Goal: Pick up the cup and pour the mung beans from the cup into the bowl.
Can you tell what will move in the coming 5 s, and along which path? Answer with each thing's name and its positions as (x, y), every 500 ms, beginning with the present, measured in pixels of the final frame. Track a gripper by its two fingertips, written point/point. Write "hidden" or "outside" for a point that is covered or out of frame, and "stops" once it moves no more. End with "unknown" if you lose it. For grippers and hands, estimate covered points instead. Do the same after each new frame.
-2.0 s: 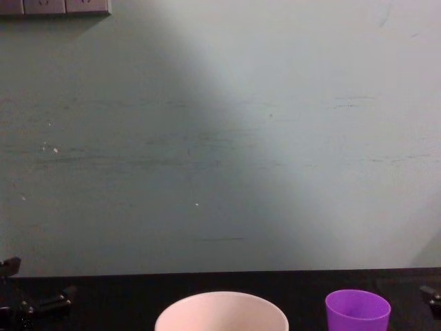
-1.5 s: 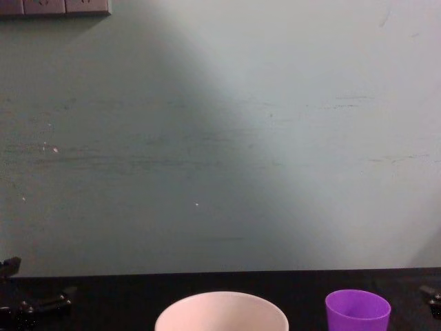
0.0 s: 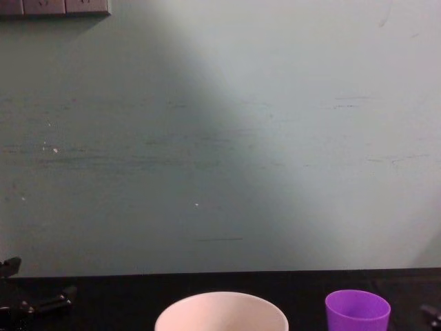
purple plastic cup: (358, 323) (358, 323) (358, 323) (358, 323) (357, 323) (356, 322) (357, 318) (357, 315) (363, 289) (366, 277) (366, 277)
robot's right gripper: (427, 314)/outside outside/(438, 304) outside/(402, 314) outside/(386, 311) outside/(372, 312) outside/(364, 307) (316, 329)/(361, 308) (322, 317)/(357, 300) (327, 273)/(363, 257) (329, 264)/(365, 247) (328, 264)/(365, 248)

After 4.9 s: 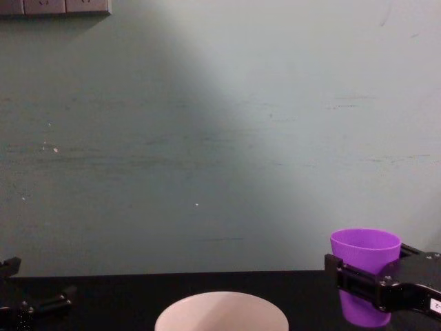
purple plastic cup: (366, 277) (366, 277) (366, 277) (366, 277) (366, 277) (366, 277) (366, 277) (366, 277) (365, 276) (355, 270) (329, 262)
robot's right gripper: (328, 264)/(365, 248) (328, 264)/(365, 248) (328, 264)/(365, 248) (328, 264)/(365, 248) (328, 264)/(365, 248) (328, 264)/(365, 248) (328, 264)/(365, 248) (328, 264)/(365, 248) (328, 265)/(364, 247) (320, 270)/(354, 243) (297, 271)/(323, 232)

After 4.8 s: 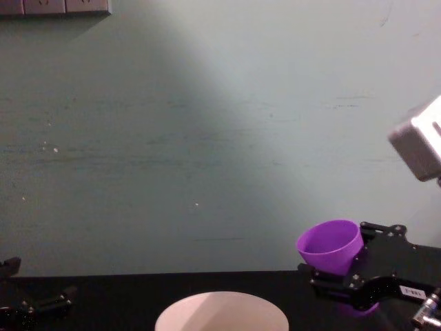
purple plastic cup: (341, 265) (312, 256) (285, 254) (263, 260) (257, 264) (252, 268) (250, 269) (249, 270) stops
robot's right gripper: (305, 272)/(335, 237) (281, 272)/(302, 228) (264, 280)/(276, 230) (252, 292)/(255, 239) (247, 296)/(244, 243) (247, 295)/(240, 242) (245, 299)/(235, 247) (244, 297)/(232, 246) (244, 299)/(231, 247) stops

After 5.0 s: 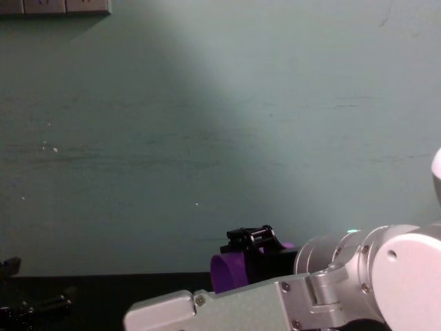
mung beans: hidden hidden hidden hidden (228, 301) (228, 305) (228, 307) (225, 313) (222, 315) (221, 315) hidden
robot's right gripper: (244, 302)/(229, 250) (244, 300)/(229, 249) (245, 299)/(230, 248) (244, 300)/(228, 249) (242, 303)/(225, 251) (243, 301)/(226, 250) (246, 298)/(227, 249) (245, 300)/(225, 251) (244, 301)/(222, 253) (245, 299)/(220, 252) (244, 297)/(215, 253)

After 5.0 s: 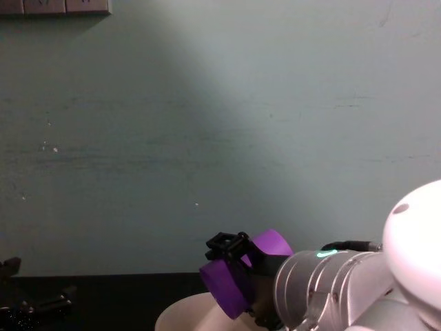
purple plastic cup: (245, 274) (242, 273) (268, 251) (295, 230) (321, 217) (342, 240) (364, 263) (355, 289) (344, 310) (342, 314) (344, 315)
robot's right gripper: (244, 297)/(215, 253) (243, 294)/(209, 254) (243, 290)/(204, 256) (251, 263)/(231, 215) (303, 238)/(318, 187) (332, 240)/(369, 208) (329, 253)/(366, 236) (322, 279)/(358, 267) (311, 302)/(346, 291) (308, 309)/(342, 296) (307, 306)/(355, 289)

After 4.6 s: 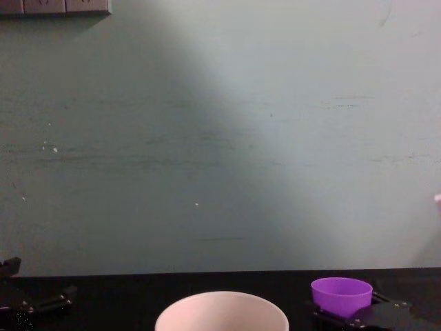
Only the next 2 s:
robot's right gripper: (308, 309)/(344, 296) (310, 301)/(358, 284) (336, 249)/(387, 233) (411, 254)/outside (415, 303)/outside

